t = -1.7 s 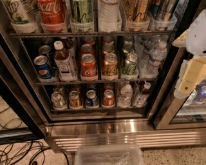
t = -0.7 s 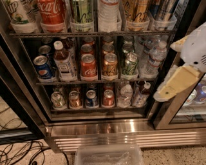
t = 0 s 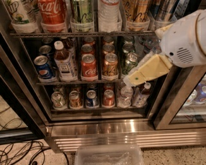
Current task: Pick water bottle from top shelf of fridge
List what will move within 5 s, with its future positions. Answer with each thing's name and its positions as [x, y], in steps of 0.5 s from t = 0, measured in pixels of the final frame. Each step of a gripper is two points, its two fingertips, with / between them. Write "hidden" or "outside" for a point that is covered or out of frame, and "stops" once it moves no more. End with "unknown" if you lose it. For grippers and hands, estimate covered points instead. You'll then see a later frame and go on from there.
robot gripper with yellow fingers: [126, 82]/[156, 32] [114, 72]/[144, 26] [108, 67]/[140, 23] [101, 62]/[136, 22] [87, 52]/[126, 23] [80, 35]/[128, 15] [77, 21]/[138, 3] [83, 30]/[147, 13] [83, 34]/[146, 15] [80, 34]/[142, 11] [81, 34]/[140, 6]

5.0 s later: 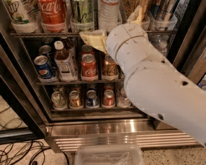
robot gripper with yellow fingers: [81, 34]/[140, 6] [88, 24]/[131, 3] [88, 17]/[125, 1] [86, 13]/[123, 0] [87, 10]/[124, 0] [87, 7]/[124, 0] [89, 5]/[124, 0] [91, 5]/[125, 0] [93, 5]/[125, 0] stops

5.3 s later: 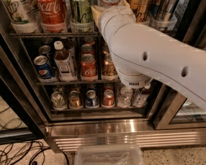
clear plastic water bottle: [109, 9] [109, 9] [108, 8] [108, 9] [109, 7] [111, 4] [112, 1] hidden hidden hidden hidden
robot gripper with yellow fingers: [93, 6]/[123, 0] [96, 6]/[120, 0] [97, 5]/[118, 0] [97, 5]/[118, 0] [98, 3]/[120, 0] [98, 1]/[122, 0] [98, 0]/[123, 0] [102, 0]/[125, 0] [107, 0]/[129, 0] [107, 12]/[129, 10] [108, 25]/[129, 20]

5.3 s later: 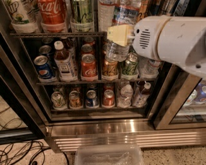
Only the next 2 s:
clear plastic water bottle: [124, 22] [123, 18] [119, 20] [117, 28] [109, 52]
robot gripper with yellow fingers: [108, 33]/[129, 26] [108, 32]/[126, 25] [106, 37]/[122, 28] [105, 45]/[120, 36] [99, 68]/[113, 57]

